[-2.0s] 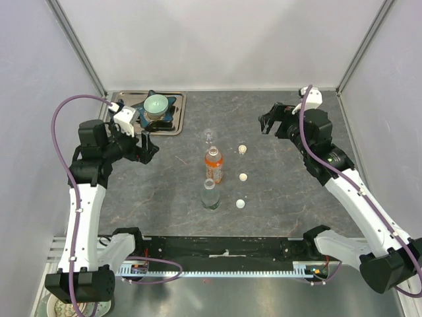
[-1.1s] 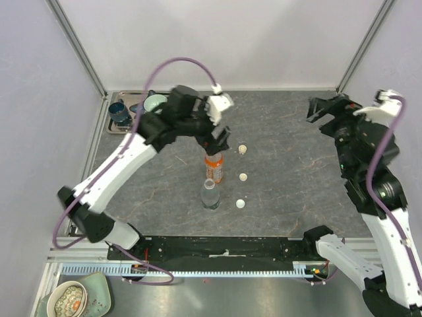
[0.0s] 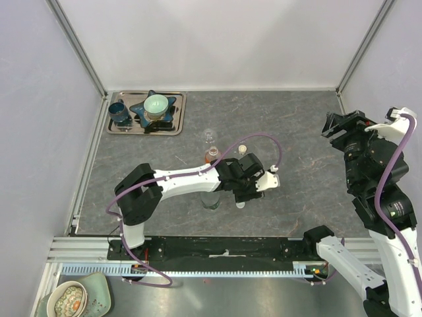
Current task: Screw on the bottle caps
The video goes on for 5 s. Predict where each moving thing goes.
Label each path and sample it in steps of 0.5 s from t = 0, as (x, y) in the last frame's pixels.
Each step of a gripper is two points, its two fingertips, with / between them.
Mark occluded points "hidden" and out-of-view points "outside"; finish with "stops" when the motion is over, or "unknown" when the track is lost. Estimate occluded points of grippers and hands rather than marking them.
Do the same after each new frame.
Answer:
white bottle cap: (240, 204) (240, 204) (240, 204) (242, 201) (246, 198) (247, 169) (218, 115) (219, 124) (220, 128) stops
robot's left gripper: (245, 184)/(247, 199) (240, 190)/(241, 203) (241, 191)/(242, 203) (243, 194)/(243, 199) (248, 193)/(248, 193) (266, 156)/(266, 156) (216, 109)/(216, 109) (220, 123)/(220, 123) (222, 128)/(222, 128) stops
robot's right gripper: (330, 112)/(349, 121) (327, 114)/(345, 122) (324, 115)/(342, 123) (322, 116)/(340, 123) (322, 116)/(340, 123) (334, 105)/(352, 113) (257, 134)/(274, 117) (233, 149)/(242, 120) (215, 144)/(227, 120) (216, 135)/(225, 120) (215, 134)/(221, 125)

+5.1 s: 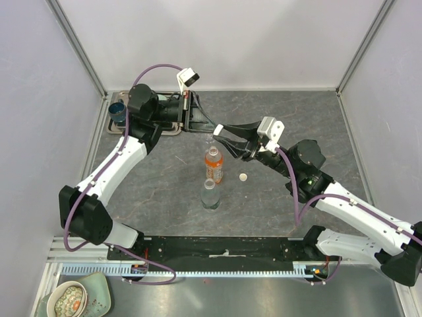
white bottle cap: (218, 130) (238, 133) (247, 132) (247, 132) (249, 131) (264, 130) (274, 130) (279, 131) (278, 130) (275, 130) (272, 131)
clear bottle with green label: (210, 195) (210, 195) (210, 195) (210, 196) (211, 197) (211, 205) (212, 212) (214, 219) (213, 218) (216, 220) (221, 221)
robot's left gripper: (220, 130)/(220, 130) (203, 141)/(205, 152) (200, 176)/(202, 193) (208, 176)/(209, 193) (217, 182)/(218, 194) (237, 189)/(238, 197) (247, 210)/(247, 218) (247, 223)/(247, 230) (248, 212)/(247, 235) (225, 207)/(221, 230) (210, 201)/(207, 223)
robot's right gripper: (215, 135)/(220, 125) (240, 138)/(246, 128) (243, 137)/(249, 128) (243, 136)/(250, 127) (245, 135)/(251, 127) (253, 135)/(259, 127) (273, 132)/(281, 124) (273, 133)/(281, 126) (272, 132)/(280, 125) (269, 133)/(277, 126) (266, 134)/(274, 127)

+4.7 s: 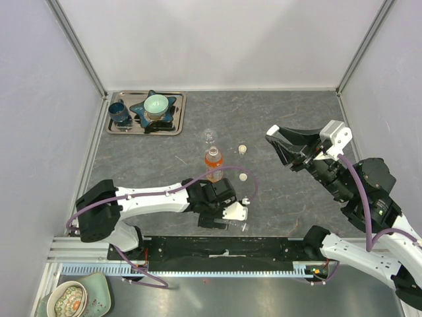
white bottle cap: (272, 131) (272, 131) (271, 132) (261, 136) (239, 141) (227, 152) (223, 159) (221, 163) (222, 168) (223, 172) (223, 173)
clear bottle with green label: (220, 221) (221, 222) (220, 219) (211, 183) (186, 163) (185, 167) (188, 173) (189, 176) stops
robot's left gripper: (213, 199)/(210, 222) (209, 207)/(205, 229) (206, 211)/(203, 225) (195, 184)/(197, 198) (171, 153)/(178, 170) (175, 163)/(181, 180) (179, 169)/(184, 186) stops
robot's right gripper: (267, 134)/(274, 126) (266, 134)/(273, 127) (266, 135)/(273, 128) (259, 140)/(265, 132) (237, 147)/(240, 136) (226, 159)/(226, 148) (224, 166)/(223, 155) (221, 169)/(221, 159) (223, 174)/(223, 164) (224, 176)/(223, 166) (225, 179)/(224, 170)

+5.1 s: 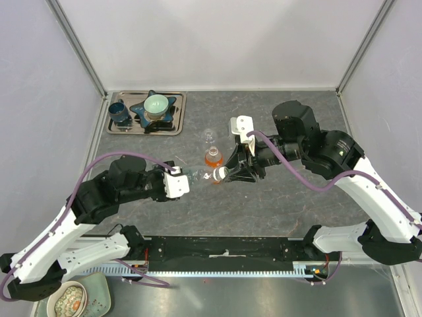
robot's left gripper: (180, 170)/(183, 186) (178, 167)/(183, 183) (178, 174)/(181, 190) (179, 175)/(183, 191) (178, 177)/(181, 193) (178, 176)/(181, 192) (179, 177)/(181, 193) (177, 177)/(180, 192) (177, 178)/(180, 193) (177, 180)/(179, 196) (175, 182)/(177, 198)
robot's right gripper: (225, 179)/(224, 169) (226, 181)/(226, 171) (228, 171)/(228, 162) (223, 176)/(223, 167) (224, 180)/(224, 171) (225, 180)/(225, 171) (223, 179)/(223, 169) (222, 183)/(222, 174) stops

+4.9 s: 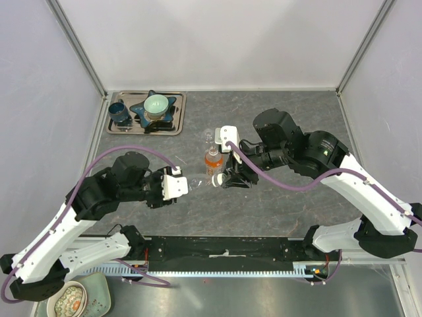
white bottle cap: (222, 178) (220, 183) (220, 189) (222, 180) (223, 184) (224, 187) (230, 186) (224, 180) (217, 178) (219, 182) (223, 179)
robot's left gripper: (175, 182)/(177, 198) (174, 183)/(176, 198) (173, 181)/(174, 196) (177, 179)/(179, 195) (178, 181)/(179, 196) (178, 183)/(178, 198) (174, 181)/(175, 196) (176, 168)/(179, 184) (177, 173)/(180, 189) (177, 177)/(179, 192) (176, 174)/(178, 189)
robot's right gripper: (223, 185)/(223, 176) (221, 189)/(221, 180) (220, 195)/(220, 186) (223, 185)/(224, 176) (225, 189)/(226, 179) (225, 193)/(225, 184) (235, 199)/(234, 189) (226, 186)/(226, 176) (223, 185)/(222, 175) (222, 184)/(221, 175) (226, 183)/(226, 173)

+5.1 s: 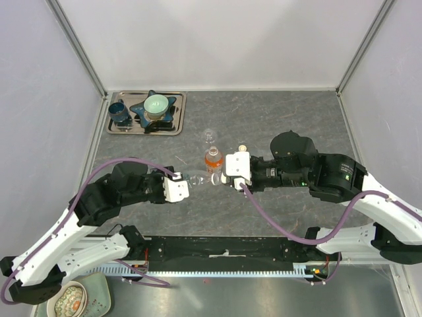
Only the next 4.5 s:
white bottle cap: (224, 178) (218, 181) (220, 186) (217, 189) (216, 191) (217, 194) (215, 195) (213, 193) (214, 185) (213, 188)
clear bottle with green label: (190, 180) (187, 183) (187, 187) (187, 189) stops
robot's left gripper: (176, 174)/(179, 189) (177, 176)/(179, 191) (177, 180)/(178, 195) (176, 182)/(177, 197) (176, 183)/(176, 198) (175, 184)/(176, 199) (175, 185)/(176, 201) (176, 183)/(178, 198) (178, 184)/(182, 198) (180, 187)/(184, 201)
robot's right gripper: (226, 182)/(225, 172) (224, 188)/(223, 178) (224, 187)/(223, 177) (223, 194)/(221, 184) (222, 196)/(220, 187) (222, 200)/(219, 190) (217, 201)/(215, 191) (215, 198)/(215, 188) (216, 189)/(216, 180) (216, 193)/(216, 184)

